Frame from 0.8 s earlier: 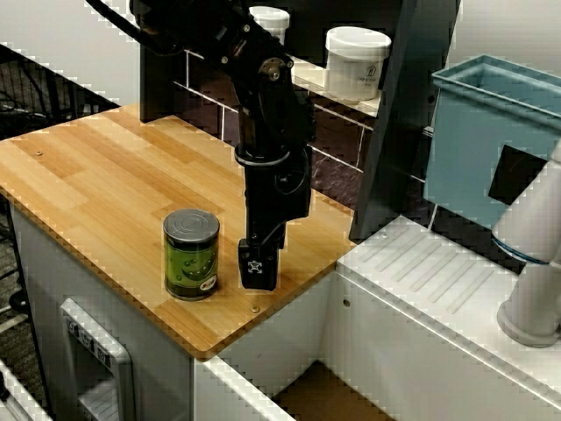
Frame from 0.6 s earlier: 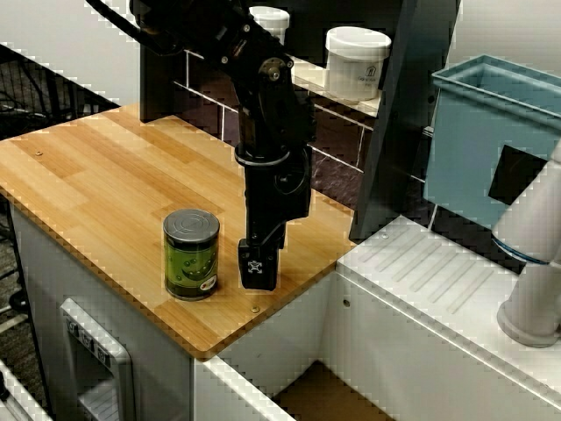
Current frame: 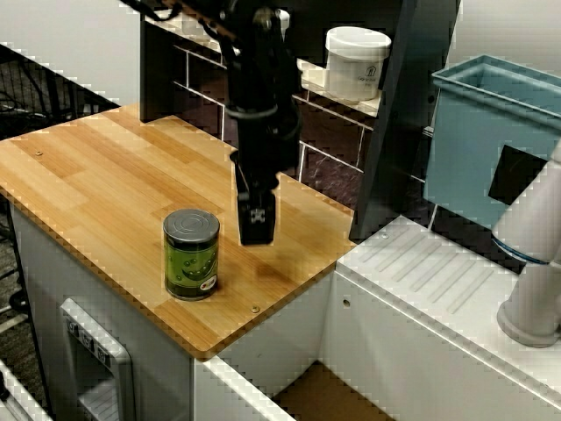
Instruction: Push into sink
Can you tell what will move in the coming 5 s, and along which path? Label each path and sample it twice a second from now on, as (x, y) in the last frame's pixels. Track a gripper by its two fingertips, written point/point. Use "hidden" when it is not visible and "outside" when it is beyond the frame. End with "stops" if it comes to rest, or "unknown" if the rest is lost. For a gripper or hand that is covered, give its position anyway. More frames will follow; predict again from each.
green food can: (191, 254) (191, 254) (191, 254) (191, 254) (191, 254) (191, 254) (191, 254) (191, 254) (191, 254) (191, 254) (216, 257)
black robot gripper: (257, 244)/(266, 210) (195, 187)/(196, 159) (112, 153)/(105, 130) (60, 133)/(49, 113) (23, 127)/(17, 107) (2, 143)/(6, 119) (7, 164)/(16, 139) (27, 189)/(39, 161) (65, 222)/(79, 191) (123, 271)/(140, 235) (176, 292)/(194, 255)

